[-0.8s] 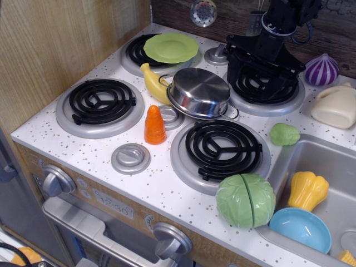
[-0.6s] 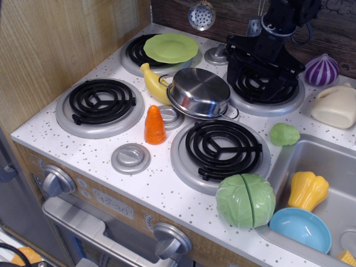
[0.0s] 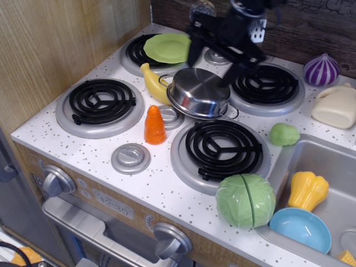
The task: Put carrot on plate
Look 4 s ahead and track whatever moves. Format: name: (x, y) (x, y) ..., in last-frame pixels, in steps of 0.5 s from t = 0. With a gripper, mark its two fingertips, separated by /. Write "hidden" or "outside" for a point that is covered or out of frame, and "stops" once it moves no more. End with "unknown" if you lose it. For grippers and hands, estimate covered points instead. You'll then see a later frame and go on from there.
orange toy carrot: (155, 126) (155, 126) (154, 126) (154, 126) (154, 126) (149, 96) (154, 53) (157, 44) (160, 42)
black robot gripper: (190, 65)/(222, 85) (137, 75)/(169, 94) (139, 91)/(167, 107) (140, 106)/(165, 120) (142, 122)/(163, 133) (139, 92)/(160, 104) (146, 48)/(165, 62) (150, 38)/(166, 51) (154, 36)/(168, 48)

